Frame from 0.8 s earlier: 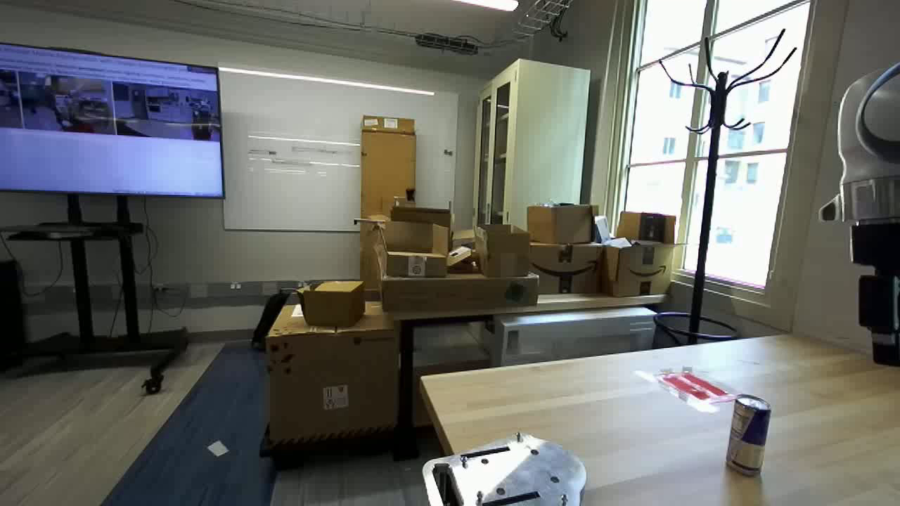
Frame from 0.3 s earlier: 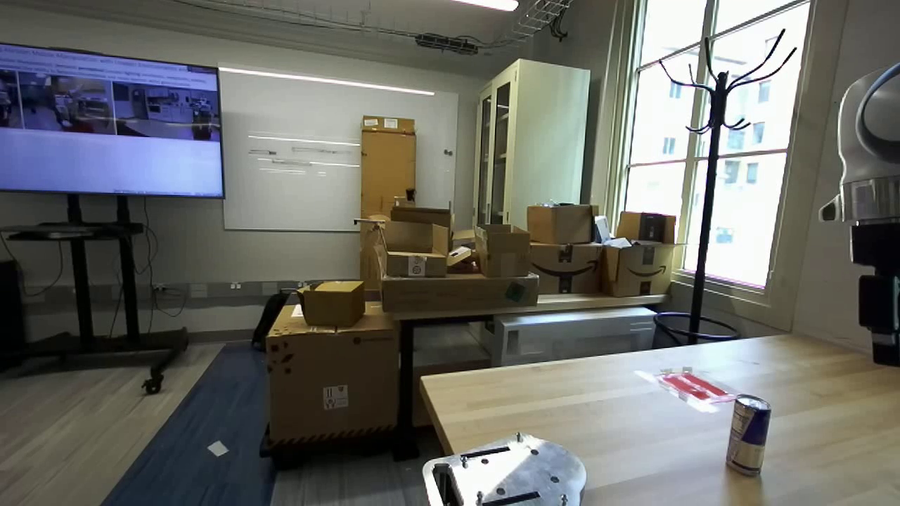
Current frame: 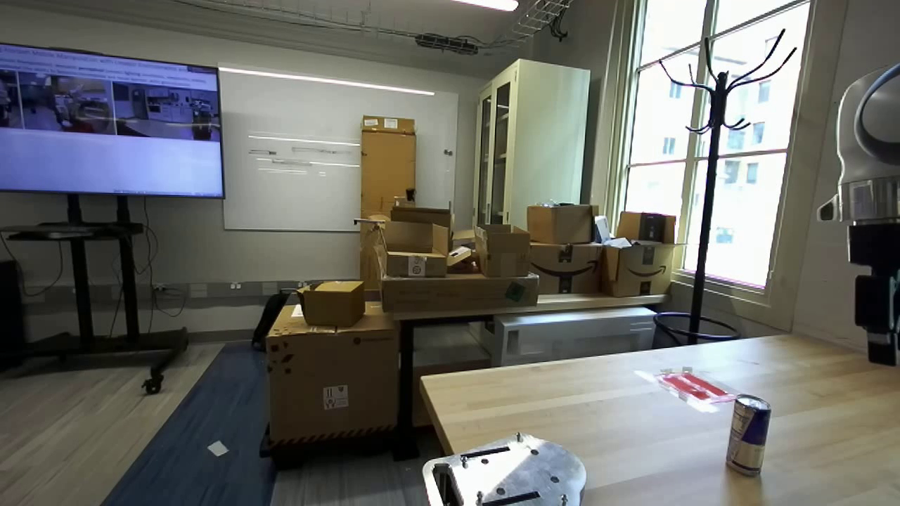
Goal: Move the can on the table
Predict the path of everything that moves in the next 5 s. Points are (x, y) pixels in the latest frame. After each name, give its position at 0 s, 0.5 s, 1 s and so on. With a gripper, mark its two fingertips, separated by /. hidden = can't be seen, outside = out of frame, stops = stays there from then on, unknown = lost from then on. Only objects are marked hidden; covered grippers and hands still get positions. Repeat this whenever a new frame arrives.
blue and silver drink can: (748, 436) (748, 436) (748, 436) (748, 436) (748, 436) (748, 436) (748, 436) (748, 436) (748, 436) (749, 434) (736, 410)
gripper: outside/(886, 363) (854, 343)/(831, 356) (802, 366)/(771, 373) (779, 377)/(747, 385) (779, 394)/(747, 402) (779, 408)/(746, 416) (774, 412)/(740, 418) (762, 415)/(729, 421) (767, 420)/(733, 426) (762, 422)/(740, 426) (753, 406)/(733, 410)

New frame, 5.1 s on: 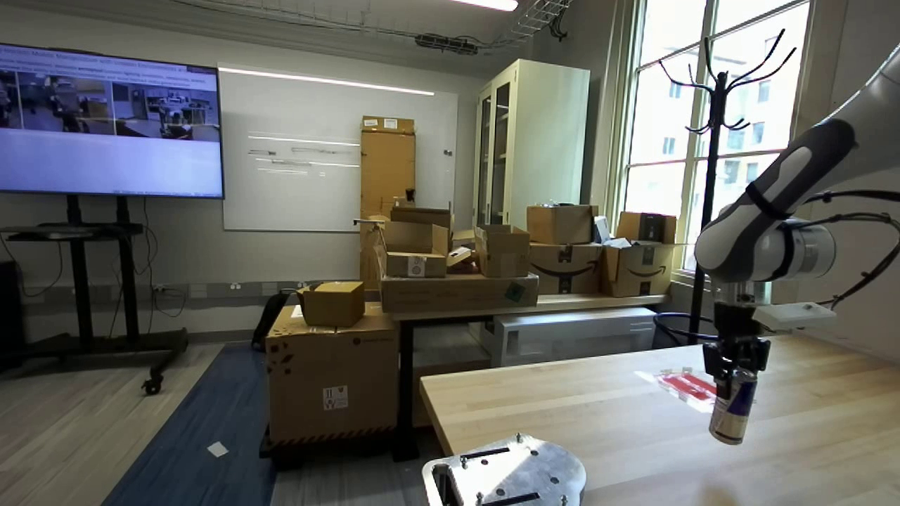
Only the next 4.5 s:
blue and silver drink can: (733, 403) (675, 370) (606, 379) (564, 388) (540, 402) (530, 420) (527, 428) stops
gripper: (743, 392)/(724, 397) (683, 354)/(670, 363) (612, 359)/(602, 372) (568, 365)/(558, 379) (545, 383)/(535, 398) (534, 401)/(524, 417) (529, 413)/(519, 429) (531, 407)/(516, 429) (539, 357)/(520, 377) (624, 320)/(601, 334)

